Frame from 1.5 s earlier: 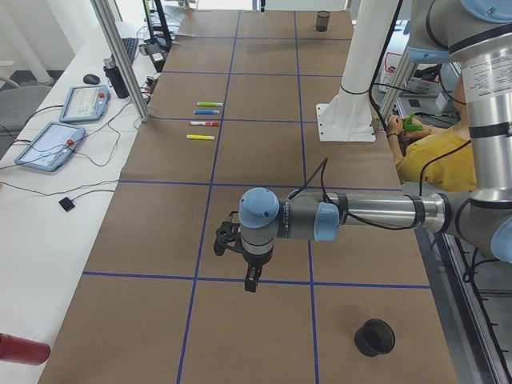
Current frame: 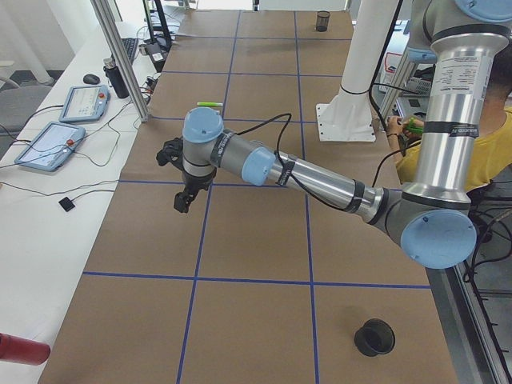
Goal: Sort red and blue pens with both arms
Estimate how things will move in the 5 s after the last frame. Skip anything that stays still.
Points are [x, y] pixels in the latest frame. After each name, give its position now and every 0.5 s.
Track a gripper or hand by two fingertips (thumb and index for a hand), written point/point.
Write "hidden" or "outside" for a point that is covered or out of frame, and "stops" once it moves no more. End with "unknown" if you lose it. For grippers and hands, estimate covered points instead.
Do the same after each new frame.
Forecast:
robot's left gripper: [185, 211]/[204, 191] [191, 165]/[205, 147] [202, 135]/[216, 120] [205, 127]/[216, 113] [212, 117]/[218, 103] [211, 120]/[216, 107] [213, 127]/[217, 116] [212, 127]/[216, 119] [214, 126]/[216, 123] stops
robot's right gripper: [258, 18]/[256, 12] [247, 21]/[247, 16] [242, 27]/[243, 22] stops

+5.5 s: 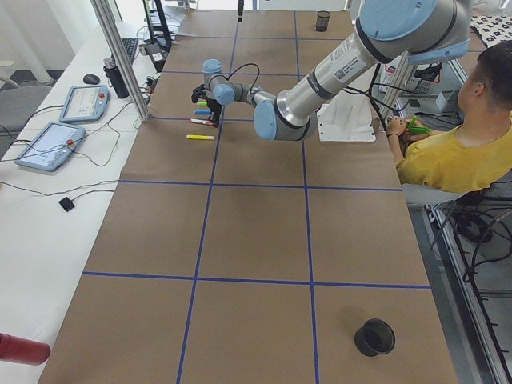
red and white marker: [204, 122] [203, 113] [202, 107] [202, 108] [202, 108] [208, 139] [216, 179] [234, 217] [285, 253] [336, 288] [359, 302]
hand on the left: [406, 123]/[404, 118] [406, 123]/[403, 118] [406, 123]/[402, 118] [406, 124]/[402, 119] [406, 124]/[402, 119] [408, 123]/[406, 118] [411, 122]/[411, 117] [413, 121]/[415, 116] outside outside outside
robot's left gripper: [216, 127]/[217, 125] [215, 120]/[216, 118] [214, 113]/[215, 110] [213, 113]/[215, 111] [216, 119]/[219, 117] [204, 144]/[207, 141] [224, 181]/[225, 176] [255, 225]/[255, 219] [319, 275]/[317, 268] [369, 283]/[365, 277] [387, 289]/[383, 284]

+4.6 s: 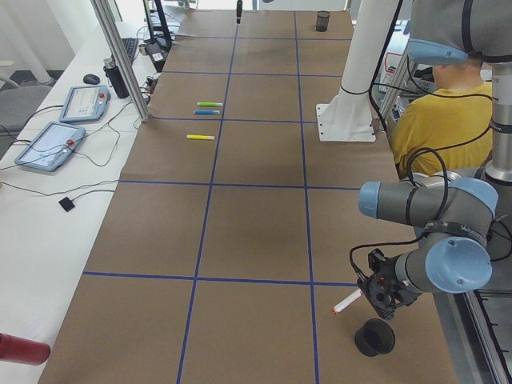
red and white marker: [351, 298] [363, 303] [374, 308] [383, 313] [380, 318] [377, 322] [374, 326] hidden hidden hidden [373, 330]
robot's left gripper: [376, 283]/[372, 277] [390, 289]/[386, 285] [396, 287]/[391, 284] [400, 290]/[395, 288] [402, 292]/[397, 289] [402, 298]/[393, 293] [407, 313]/[381, 296] [403, 316]/[376, 297] [390, 325]/[363, 296] [347, 336]/[330, 297] [270, 302]/[267, 265]

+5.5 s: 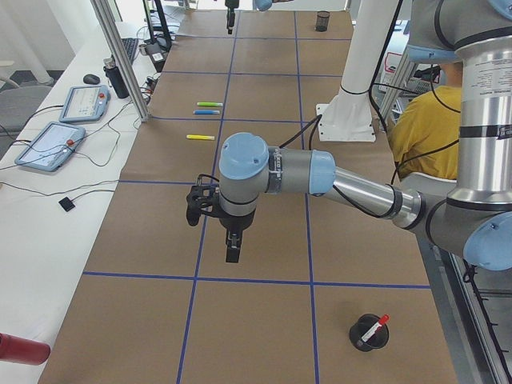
robot's left gripper: [231, 259]/[234, 227] [220, 247]/[225, 218] [219, 248]/[224, 218] [218, 253]/[223, 223] [218, 255]/[222, 224] stops
robot's right gripper: [231, 40]/[230, 36] [221, 64]/[221, 57] [210, 87]/[213, 78] [213, 104]/[216, 93] [215, 114]/[218, 104] [219, 118]/[221, 111] [221, 118]/[222, 114] stops

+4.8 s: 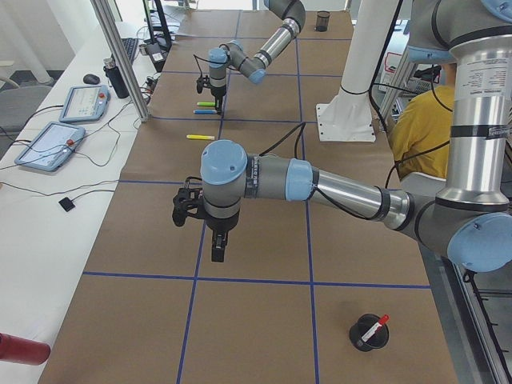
blue marker: [206, 112] [200, 103] [194, 93] [193, 78] [197, 56] [213, 38] [239, 24] [266, 9] [289, 2] [302, 4] [308, 5]
robot's left gripper: [218, 257]/[223, 227] [218, 257]/[223, 227] [220, 262]/[224, 231] [220, 265]/[224, 234] [226, 273]/[231, 242] [230, 276]/[235, 246] [230, 274]/[235, 244] [229, 272]/[234, 242] [228, 270]/[235, 241] stops
robot's right gripper: [222, 118]/[222, 115] [219, 116]/[219, 114] [209, 102]/[209, 100] [207, 77]/[208, 75] [213, 56]/[213, 55] [225, 39]/[225, 38] [243, 23]/[243, 22] [270, 11]/[270, 11] [296, 9]/[297, 9] [312, 15]/[314, 15] [317, 17]/[319, 18]

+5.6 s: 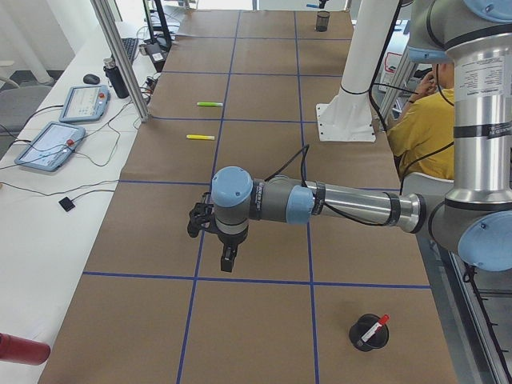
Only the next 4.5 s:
blue marker: [314, 6] hidden hidden hidden [324, 9] [323, 9] [323, 10] [322, 12] [322, 16] [322, 18]
hand on the left: [433, 81]/[432, 74] outside outside outside outside outside [425, 122]/[428, 118] stops
robot's right gripper: [321, 15]/[323, 15] [324, 10]/[326, 10] [331, 0]/[333, 0] [331, 6]/[333, 7] [330, 11]/[332, 11] [329, 12]/[332, 12] [328, 12]/[330, 12] [327, 13]/[330, 14] [323, 9]/[334, 12] [318, 1]/[329, 4]

